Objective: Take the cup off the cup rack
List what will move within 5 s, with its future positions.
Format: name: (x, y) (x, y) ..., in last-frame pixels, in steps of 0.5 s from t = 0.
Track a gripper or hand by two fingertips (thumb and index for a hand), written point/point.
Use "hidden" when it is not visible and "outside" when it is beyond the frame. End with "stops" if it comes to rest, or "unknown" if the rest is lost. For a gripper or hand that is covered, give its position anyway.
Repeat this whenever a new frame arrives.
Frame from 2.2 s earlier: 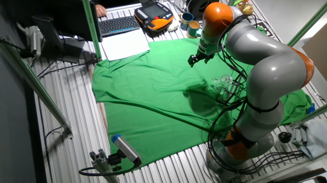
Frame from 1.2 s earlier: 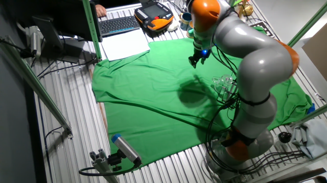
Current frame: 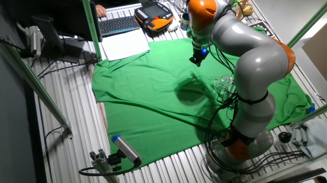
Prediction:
gripper: (198, 65)/(198, 65) (198, 65)/(198, 65) (198, 65)/(198, 65) (198, 65)/(198, 65) (199, 65)/(199, 65) (206, 67)/(207, 66) (212, 71)/(215, 68) (211, 71)/(214, 68) (211, 72)/(214, 69) (211, 71)/(213, 70) (212, 74)/(215, 71)

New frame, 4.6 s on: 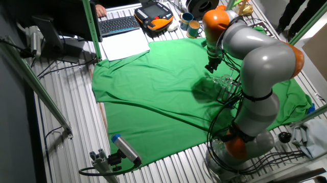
clear glass cup: (223, 84) (223, 84) (223, 84) (223, 84) (223, 84) (221, 78) (223, 75) stops
gripper: (211, 71)/(214, 69) (212, 74)/(215, 72) (213, 76)/(216, 74) (214, 79)/(217, 76) (215, 78)/(217, 77) (213, 72)/(215, 70) (215, 69)/(217, 68) stops

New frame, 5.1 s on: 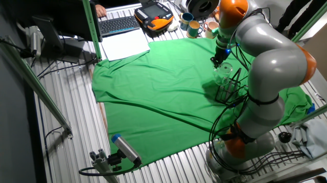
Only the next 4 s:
clear glass cup: (223, 73) (213, 77) (203, 80) (197, 82) stops
human hand: (106, 15)/(101, 16) (106, 15)/(101, 16) (106, 15)/(101, 16) (106, 15)/(101, 16) (106, 15)/(101, 16) (106, 15)/(101, 16) (106, 15)/(101, 16) (106, 15)/(101, 16) (117, 13)/(113, 17)
gripper: (215, 67)/(217, 65) (206, 69)/(208, 69) (196, 73)/(198, 72) (193, 72)/(196, 72) (192, 72)/(195, 72) (192, 73)/(196, 73) (193, 71)/(198, 71) (201, 73)/(202, 72) (206, 71)/(206, 71)

